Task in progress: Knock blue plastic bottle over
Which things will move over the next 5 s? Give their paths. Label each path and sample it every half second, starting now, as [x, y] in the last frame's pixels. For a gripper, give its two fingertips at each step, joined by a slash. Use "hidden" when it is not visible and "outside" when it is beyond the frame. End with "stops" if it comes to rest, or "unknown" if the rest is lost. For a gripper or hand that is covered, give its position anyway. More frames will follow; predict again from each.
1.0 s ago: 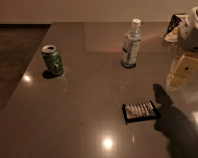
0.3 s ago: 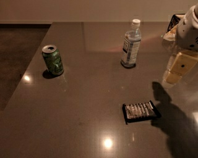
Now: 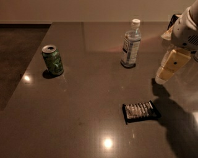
clear plastic water bottle: [131, 46] [131, 46] [131, 46] [131, 46] [131, 46] [130, 46] [128, 46] [127, 48] [125, 51] [125, 62] [121, 69]
robot gripper: [159, 81]/[162, 36] [148, 74]/[159, 34] [139, 66]/[156, 31] [132, 62]/[148, 32] [125, 58]/[141, 32] [124, 55]/[136, 35] [122, 52]/[131, 37] [121, 52]/[127, 41] [119, 57]/[125, 46] [121, 69]/[125, 57] [118, 76]/[121, 65]

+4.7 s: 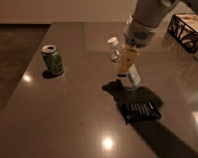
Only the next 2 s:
clear plastic water bottle: [124, 66] [119, 71] [114, 76] [114, 81] [114, 83]
robot gripper: [122, 73]/[125, 61] [117, 78]/[119, 67] [112, 84]/[113, 73] [112, 92]/[113, 77] [117, 101]/[115, 75]

